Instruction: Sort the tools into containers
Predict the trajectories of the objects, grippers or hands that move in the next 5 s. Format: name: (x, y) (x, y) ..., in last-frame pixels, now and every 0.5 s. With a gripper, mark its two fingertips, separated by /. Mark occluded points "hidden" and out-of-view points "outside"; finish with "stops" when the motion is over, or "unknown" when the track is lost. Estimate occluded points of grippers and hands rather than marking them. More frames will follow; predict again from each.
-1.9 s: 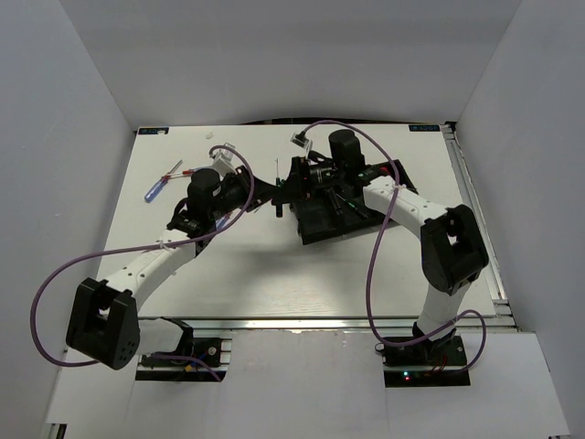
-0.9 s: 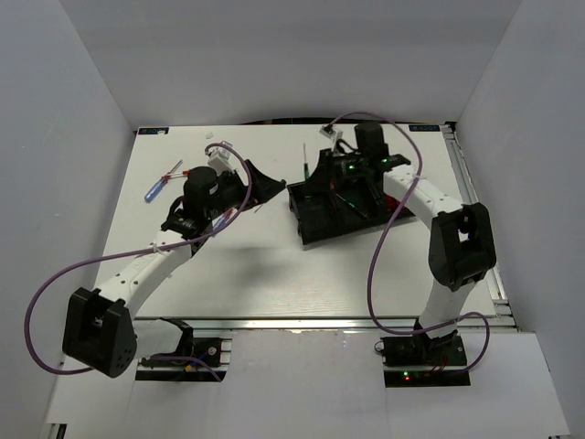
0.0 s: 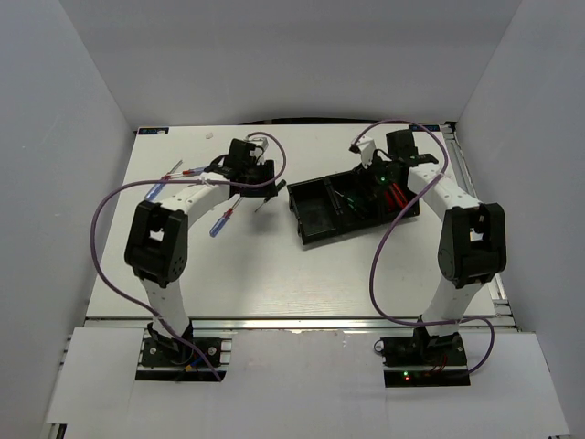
green-black precision screwdriver: (271, 196) (271, 196) (269, 193) (267, 198) (265, 194) (282, 201) (297, 207) (305, 204) (344, 174) (362, 187) (357, 198)
robot's left gripper: (261, 193)/(277, 193) (264, 190)/(276, 192) (269, 187)/(273, 188) (267, 198)/(270, 198) (262, 205)/(264, 205) (281, 206)/(283, 205) (298, 203)/(300, 202) (297, 203)/(305, 202) (258, 203)/(283, 204) (213, 220)/(242, 217) (211, 216)/(234, 217)
robot's right gripper: (356, 195)/(366, 186) (350, 203)/(358, 186) (351, 205)/(358, 188) (350, 206)/(357, 189) (346, 208)/(354, 189) (314, 186)/(322, 184) (292, 180)/(298, 182) (292, 181)/(294, 182) (332, 153)/(336, 151) (348, 168)/(352, 165) (338, 182)/(351, 166)

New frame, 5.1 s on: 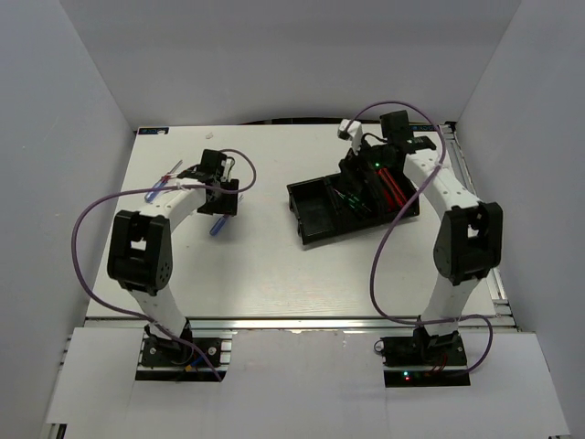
blue and red screwdriver: (226, 217) (227, 216) (251, 203) (278, 195) (309, 203) (322, 206) stops
robot's left gripper: (212, 213)/(232, 214) (218, 218)/(229, 219) (225, 227)/(230, 226) (282, 203)/(286, 202) (309, 200)/(313, 198) (311, 202)/(320, 199) (283, 184)/(284, 184) (208, 166)/(217, 148) (192, 184)/(194, 167) (195, 182)/(195, 170) (197, 183)/(198, 178)
robot's right gripper: (336, 187)/(346, 167) (335, 197)/(341, 174) (334, 197)/(340, 174) (339, 189)/(347, 164) (343, 195)/(352, 171) (348, 194)/(357, 170) (347, 197)/(357, 173) (345, 199)/(353, 177) (346, 199)/(354, 178) (345, 201)/(353, 181) (345, 203)/(352, 184)

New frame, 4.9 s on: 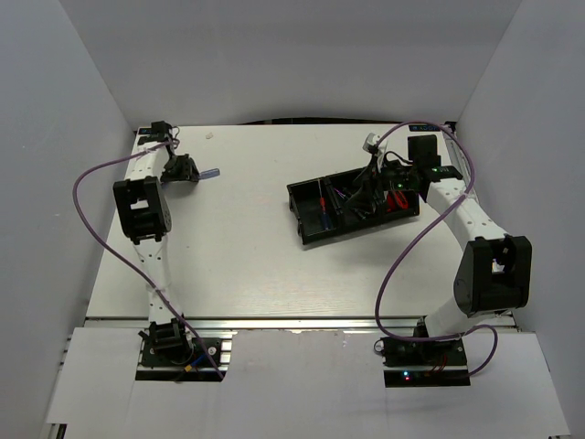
blue and red screwdriver: (197, 177) (213, 191) (272, 194) (307, 200) (312, 208) stops
blue and red screwdriver: (164, 182) hidden (164, 182) (164, 182) (164, 182) (164, 182) hidden (164, 182) (164, 182) (162, 180) (178, 190)
robot's left gripper: (197, 181)/(197, 176) (212, 195)/(214, 190) (267, 188)/(271, 185) (306, 190)/(311, 189) (300, 188)/(312, 188) (214, 182)/(233, 185) (153, 179)/(177, 182) (143, 178)/(165, 179) (146, 189)/(167, 190) (157, 192)/(164, 192) (173, 199)/(178, 198)
robot's right gripper: (345, 203)/(352, 184) (345, 203)/(352, 183) (347, 201)/(355, 180) (349, 205)/(357, 183) (350, 206)/(358, 184) (350, 207)/(358, 185) (348, 208)/(356, 187) (353, 206)/(361, 187) (354, 203)/(363, 184) stops

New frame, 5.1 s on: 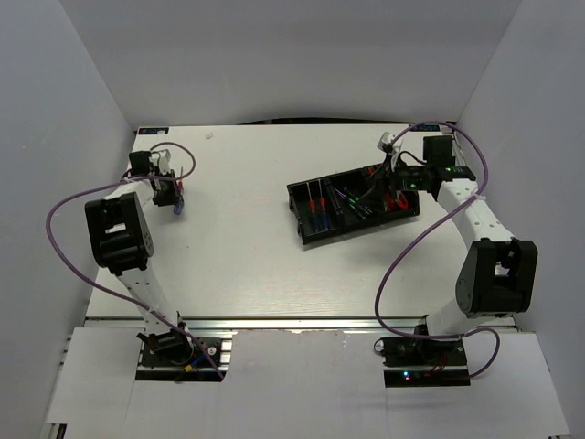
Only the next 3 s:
blue and red screwdriver: (180, 191) (265, 175) (308, 193) (312, 193) (315, 204) stops
robot's left gripper: (177, 201)/(182, 200) (258, 188)/(263, 189) (303, 206)/(308, 207) (303, 200)/(316, 200) (301, 193)/(317, 195) (267, 173)/(294, 181) (249, 184)/(277, 191)
robot's right gripper: (357, 201)/(366, 182) (357, 198)/(367, 179) (358, 198)/(368, 179) (359, 202)/(369, 182) (360, 203)/(369, 183) (369, 182)/(382, 159) (376, 162)/(397, 143)

